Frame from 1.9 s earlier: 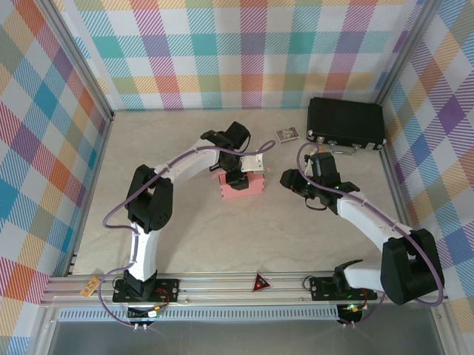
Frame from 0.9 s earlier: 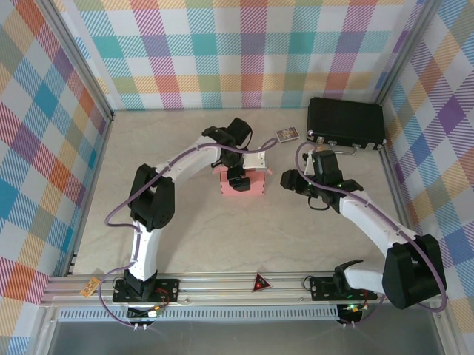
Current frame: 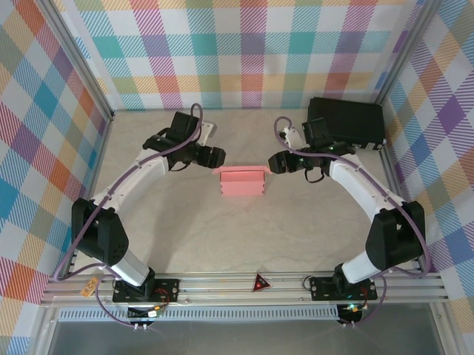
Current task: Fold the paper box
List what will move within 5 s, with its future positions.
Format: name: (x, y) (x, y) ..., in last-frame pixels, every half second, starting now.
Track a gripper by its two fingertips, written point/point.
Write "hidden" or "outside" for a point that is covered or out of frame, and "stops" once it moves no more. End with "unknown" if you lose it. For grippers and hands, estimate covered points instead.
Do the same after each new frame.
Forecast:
robot's left gripper: (202, 152)/(220, 157) (207, 160)/(222, 161) (211, 163)/(224, 164) (214, 166)/(225, 167) (213, 170)/(224, 170) (215, 171)/(222, 172) stops
robot's right gripper: (270, 165)/(281, 161) (267, 169)/(277, 167) (267, 169)/(276, 167) (266, 172)/(274, 171) (266, 172)/(273, 171) (266, 171)/(271, 171) (264, 172)/(269, 171) (265, 172)/(268, 172) (264, 171)/(266, 171) stops

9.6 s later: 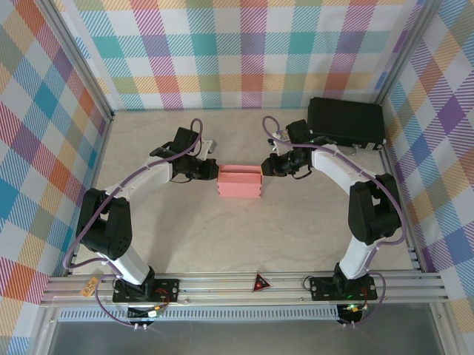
robot's left gripper: (217, 174)/(218, 174) (217, 174)/(218, 174) (216, 174)/(218, 174) (216, 175)/(218, 176) (216, 176)/(218, 176) (215, 176)/(219, 176) (213, 174)/(219, 175) (211, 174)/(217, 174) (209, 169)/(215, 170) (207, 166)/(222, 175) (225, 153)/(231, 177)

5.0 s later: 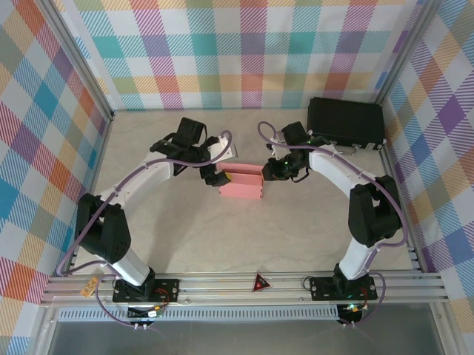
robot's left gripper: (225, 153)/(230, 177) (234, 164)/(233, 188) (236, 169)/(235, 190) (237, 174)/(237, 186) (237, 174)/(237, 186) (237, 173)/(236, 185) (236, 172)/(236, 186) (237, 162)/(238, 184) (211, 139)/(227, 154) (194, 169)/(210, 175) (206, 167)/(216, 172)

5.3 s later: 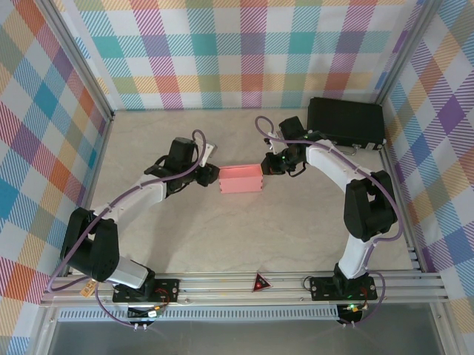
robot's left gripper: (208, 166)/(216, 170) (212, 172)/(218, 174) (216, 172)/(218, 173) (214, 173)/(219, 175) (214, 174)/(219, 176) (213, 175)/(219, 177) (213, 178)/(219, 180) (214, 179)/(219, 180) (216, 179)/(219, 180) stops

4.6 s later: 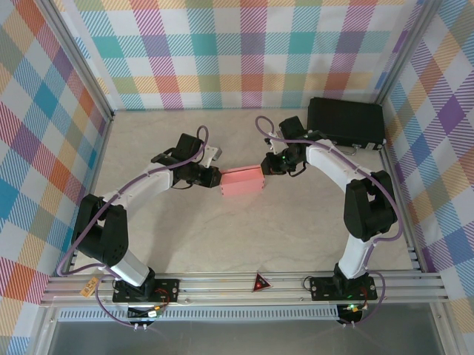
robot's right gripper: (262, 173)/(264, 173) (262, 173)/(264, 173) (262, 173)/(264, 173) (262, 173)/(264, 173) (263, 174)/(264, 173) (262, 176)/(267, 176) (258, 164)/(267, 164) (256, 171)/(264, 171) (258, 177)/(267, 176) stops

